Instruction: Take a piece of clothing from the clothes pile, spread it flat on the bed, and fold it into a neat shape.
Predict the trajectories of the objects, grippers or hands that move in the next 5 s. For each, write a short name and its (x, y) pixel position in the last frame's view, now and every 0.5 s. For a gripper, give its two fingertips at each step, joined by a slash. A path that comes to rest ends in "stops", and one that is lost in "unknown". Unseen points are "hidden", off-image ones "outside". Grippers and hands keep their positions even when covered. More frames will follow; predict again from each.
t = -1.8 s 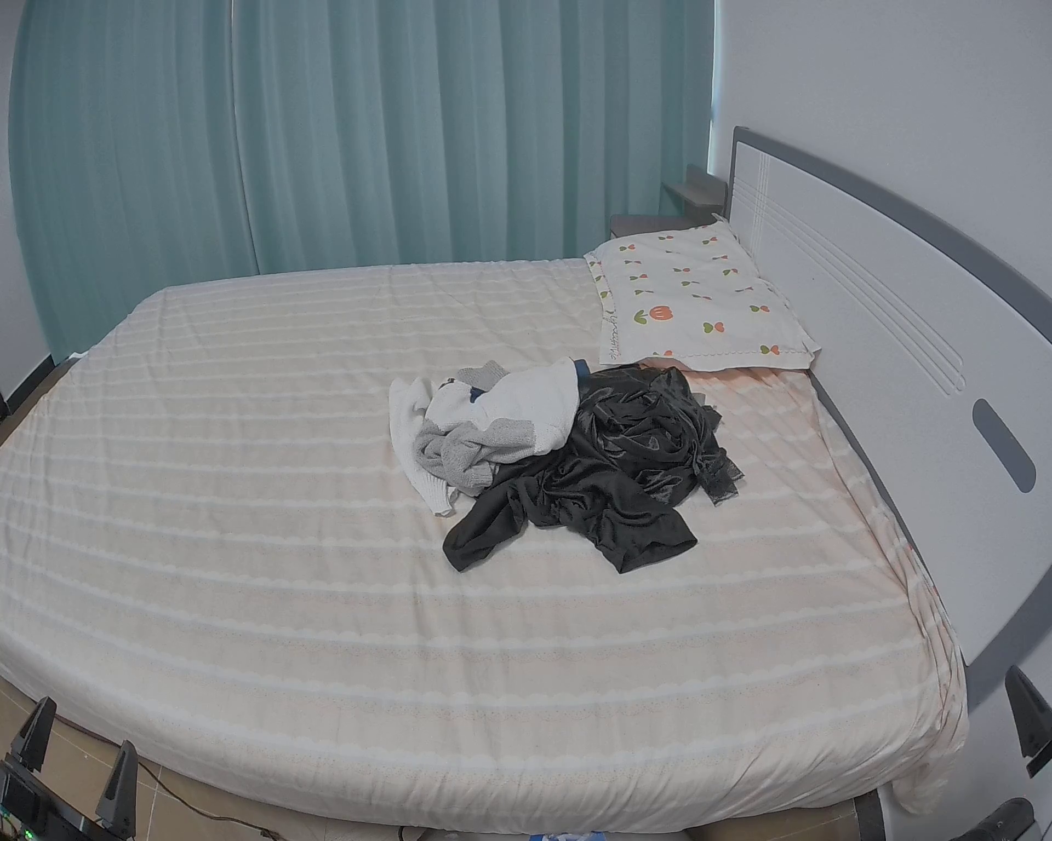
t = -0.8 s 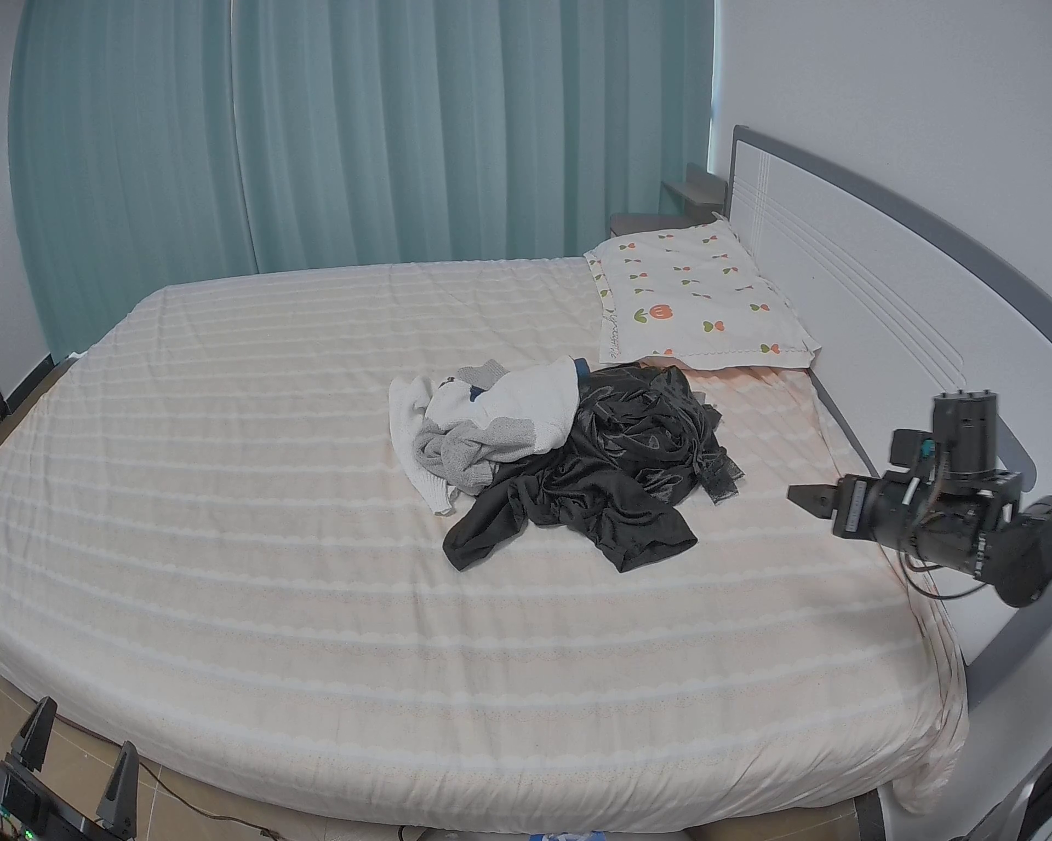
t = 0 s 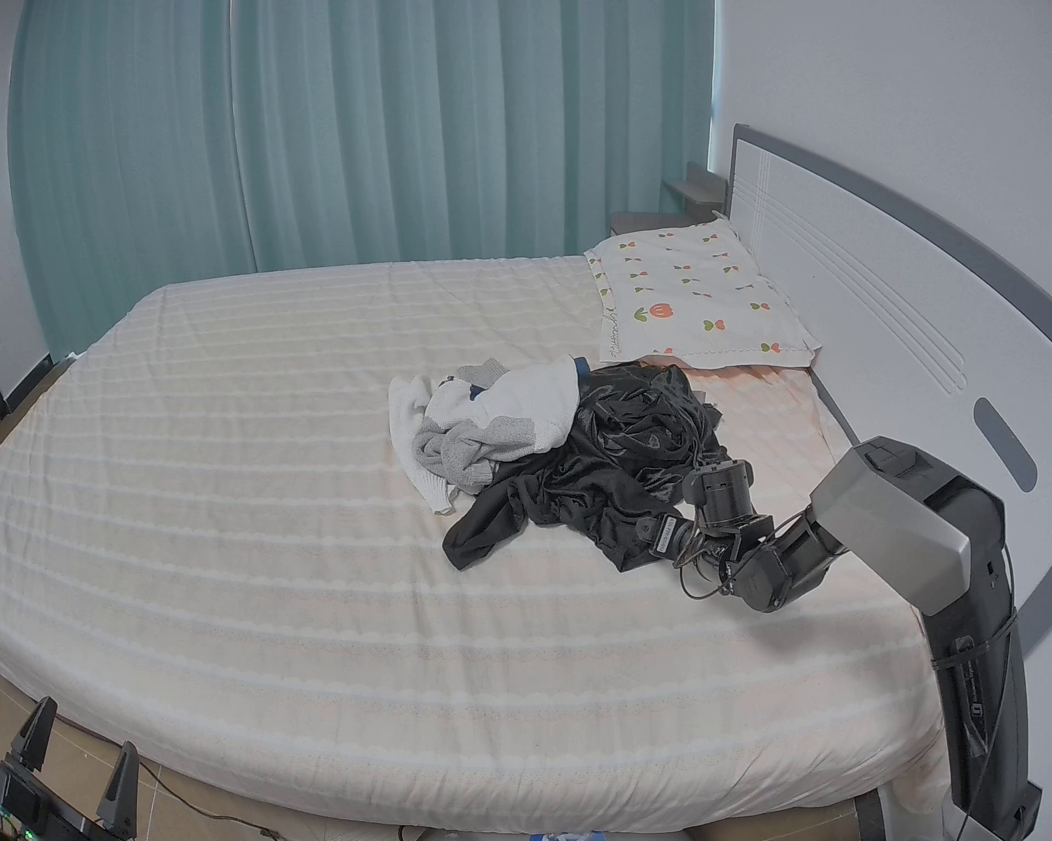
black T-shirt: (572, 501) (571, 501) (572, 508) (576, 514) (578, 518) stops
robot's left gripper: (53, 700)/(130, 745) (53, 701)/(130, 744) (53, 701)/(129, 744) (27, 637)/(96, 681) (137, 565)/(213, 580) (295, 533)/(378, 522) (433, 528)/(503, 504) (454, 554)/(515, 524) (431, 522)/(489, 483) (434, 546)/(492, 512) (455, 550)/(500, 525)
robot's right gripper: (645, 519)/(706, 539) (625, 522)/(676, 545) (650, 548)/(654, 550) (667, 564)/(671, 566) (686, 568)/(689, 570) (697, 573)/(700, 575) (708, 584)/(712, 585) (713, 593)/(716, 595) stops

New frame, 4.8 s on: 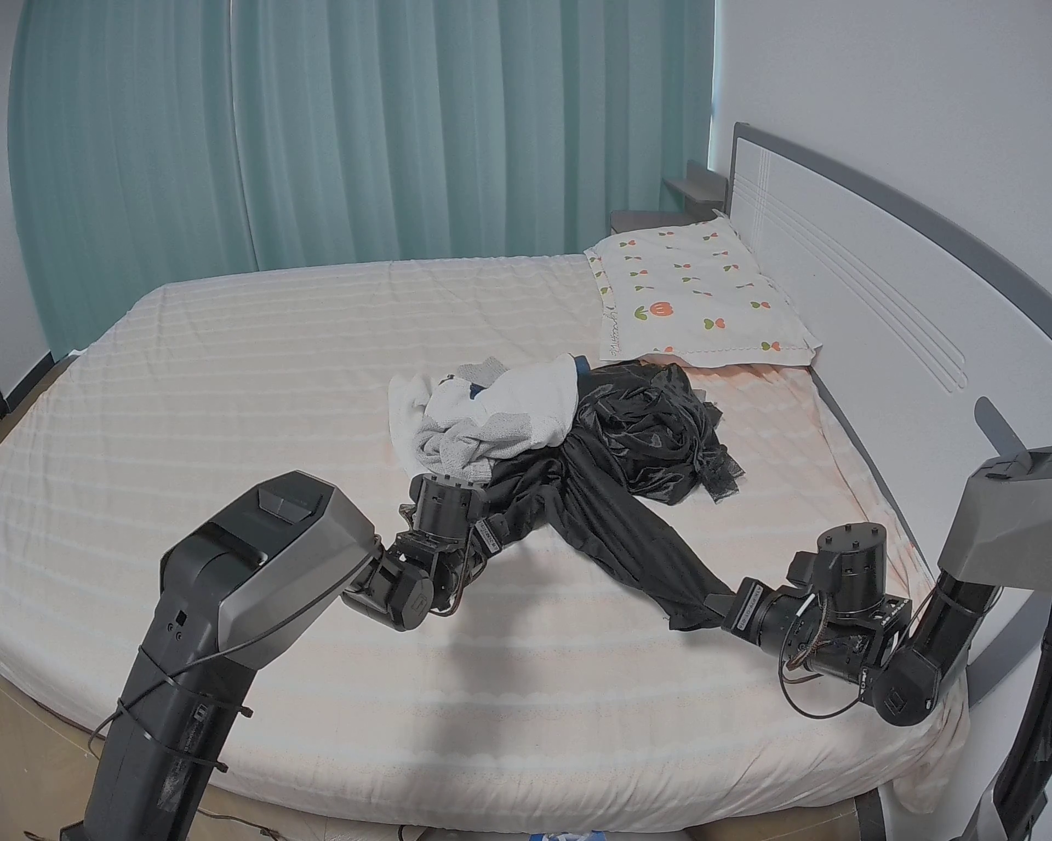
black T-shirt: (584, 526) (579, 523) (574, 520) (569, 545) (565, 588) (563, 590) (563, 581) (565, 574) (567, 568) stops
robot's left gripper: (442, 553)/(500, 520) (469, 542)/(472, 540) (443, 523)/(446, 520) (382, 441)/(385, 438) (399, 502)/(402, 498) (402, 531)/(406, 527) (390, 525)/(394, 521) (372, 505)/(375, 501) (362, 494)/(365, 490) (343, 472)/(346, 468) (328, 461)/(331, 456)
robot's right gripper: (711, 596)/(714, 598) (709, 594)/(712, 595) (715, 553)/(718, 555) (772, 434)/(774, 437) (732, 470)/(734, 473) (713, 486)/(715, 489) (715, 485)/(718, 488) (710, 476)/(713, 478) (694, 452)/(697, 454) (690, 430)/(693, 433) (680, 416)/(684, 418)

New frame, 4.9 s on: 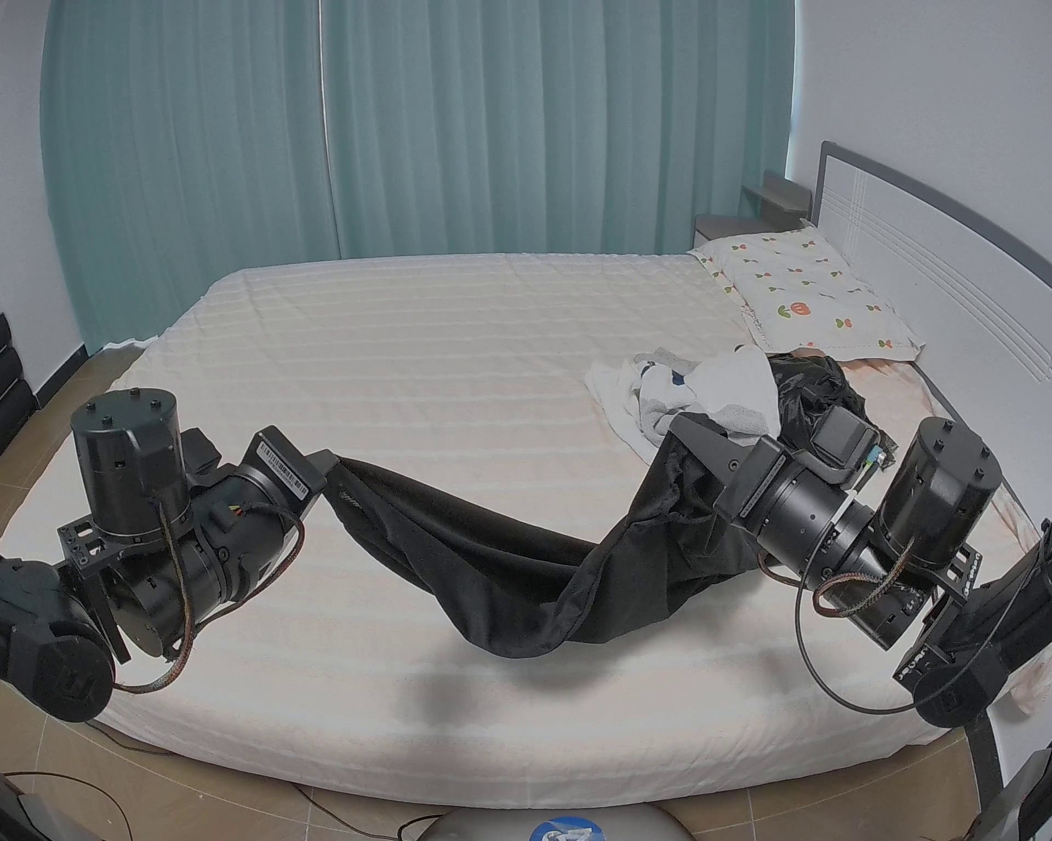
black T-shirt: (569, 560) (566, 564) (568, 569) (573, 581) (575, 602) (604, 582) (637, 555) (647, 531) (607, 533) (603, 583) (600, 618)
robot's left gripper: (330, 462)/(333, 458) (324, 463)/(327, 459) (326, 468)/(329, 463) (331, 481)/(335, 477) (350, 525)/(354, 521) (314, 514)/(317, 510) (263, 355)/(266, 348) (316, 359)/(319, 353) (333, 354)/(336, 349) (365, 382)/(368, 378) (372, 426)/(374, 422)
robot's right gripper: (682, 418)/(685, 420) (667, 418)/(671, 420) (665, 419)/(669, 421) (677, 434)/(680, 437) (724, 470)/(727, 473) (829, 413)/(830, 416) (953, 101)/(954, 108) (838, 135)/(840, 141) (787, 190)/(789, 194) (758, 247)/(761, 251) (723, 302)/(727, 305)

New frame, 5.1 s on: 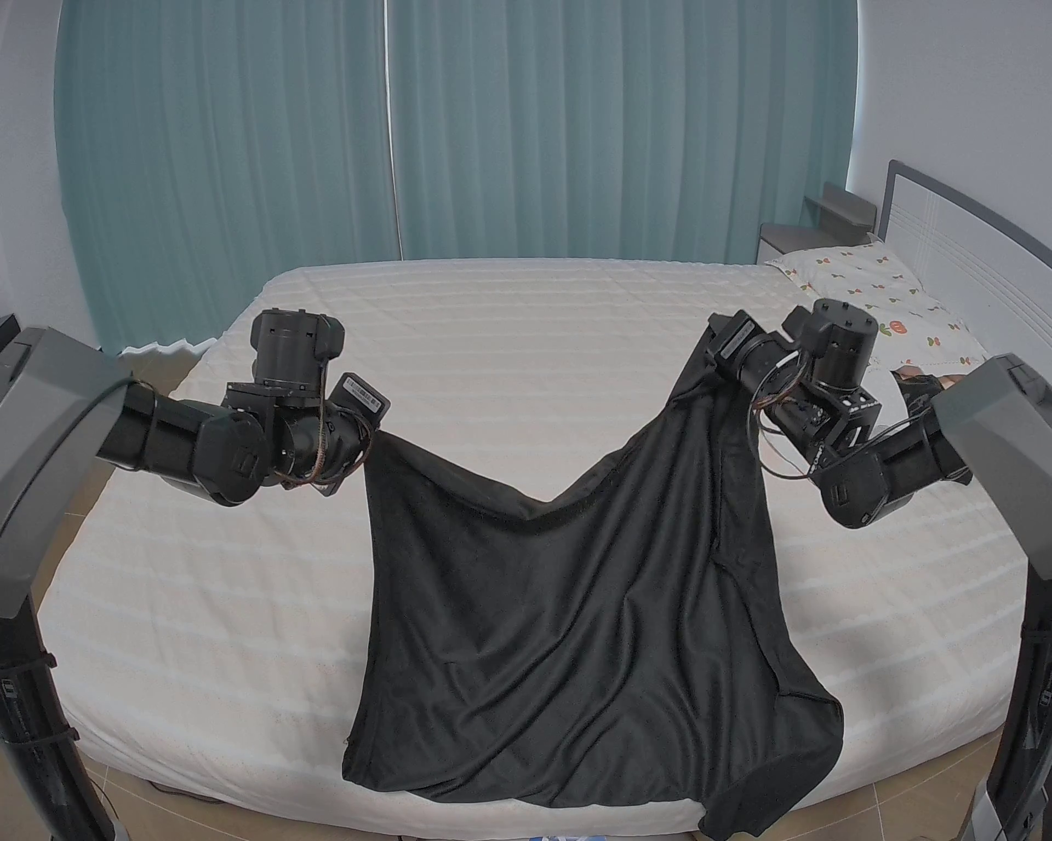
black T-shirt: (600, 623) (597, 650) (597, 655) (597, 655) (597, 655) (597, 655) (595, 657) (587, 663) (575, 668) (575, 666) (584, 660)
robot's left gripper: (373, 434)/(378, 427) (362, 505)/(404, 442) (368, 578)/(408, 512) (360, 598)/(398, 530) (327, 676)/(384, 628) (323, 732)/(395, 703) (359, 737)/(381, 731) (297, 751)/(301, 750) (271, 752)/(275, 751) (270, 753)/(274, 751) (254, 768)/(305, 753)
robot's right gripper: (717, 316)/(722, 321) (703, 425)/(756, 456) (751, 419)/(796, 455) (773, 486)/(824, 518) (754, 572)/(811, 593) (747, 575)/(804, 596) (746, 579)/(802, 599) (718, 585)/(776, 602) (705, 585)/(748, 588) (761, 564)/(764, 565) (778, 554)/(813, 570)

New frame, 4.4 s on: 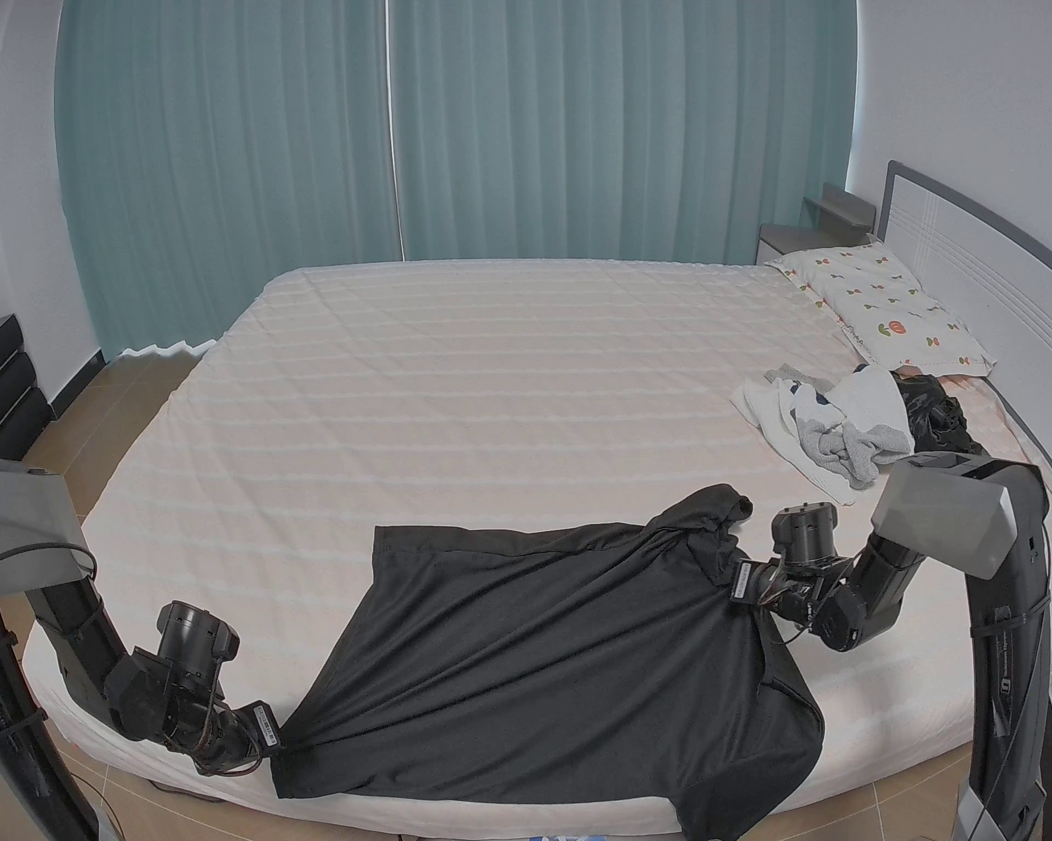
black T-shirt: (574, 667) (582, 661) (590, 656) (598, 650) (598, 650) (598, 650) (594, 647) (585, 639) stops
robot's left gripper: (270, 752)/(274, 750) (265, 764)/(287, 757) (262, 697)/(325, 661) (315, 558)/(371, 510) (373, 540)/(424, 494) (375, 546)/(424, 500) (395, 538)/(411, 524) (362, 487)/(365, 484) (340, 480)/(342, 477) (341, 489)/(343, 487) (341, 493)/(343, 490)
robot's right gripper: (746, 569)/(750, 570) (790, 553)/(806, 560) (780, 534)/(824, 565) (788, 525)/(828, 561) (798, 531)/(838, 569) (800, 536)/(840, 574) (794, 544)/(834, 581) (787, 553)/(828, 589) (746, 555)/(795, 581) (706, 552)/(765, 561) (694, 540)/(754, 546)

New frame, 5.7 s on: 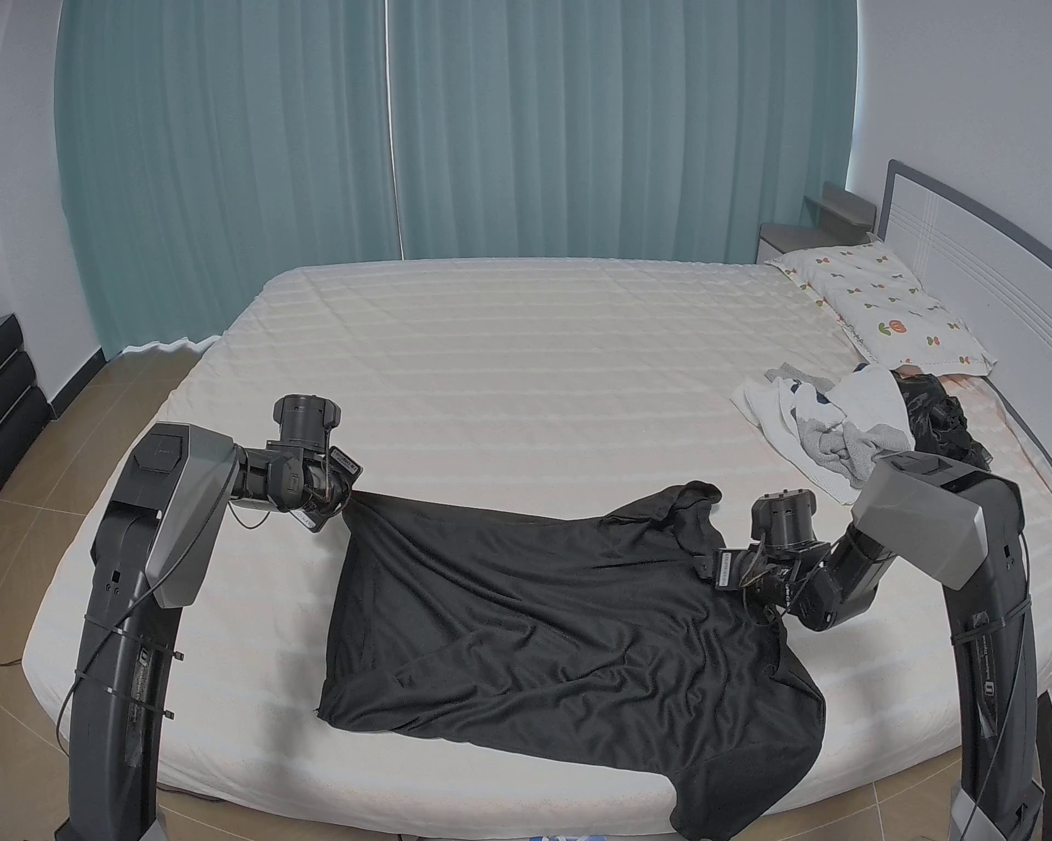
black T-shirt: (580, 639) (584, 636) (585, 634) (587, 632) (587, 632) (586, 629) (585, 626) (585, 620) stops
robot's left gripper: (341, 493)/(343, 490) (340, 494)/(342, 491) (337, 508)/(351, 489) (327, 526)/(362, 475) (328, 529)/(364, 475) (327, 537)/(364, 479) (315, 633)/(362, 579) (333, 640)/(385, 590) (348, 645)/(405, 611) (351, 660)/(355, 658) (316, 675)/(320, 673)
robot's right gripper: (703, 554)/(763, 555) (759, 518)/(812, 530) (767, 507)/(815, 533) (779, 496)/(820, 533) (779, 473)/(815, 514) (784, 510)/(822, 552) (797, 532)/(836, 575) (799, 546)/(838, 590) (799, 547)/(838, 590) (798, 552)/(837, 594) (798, 566)/(838, 608)

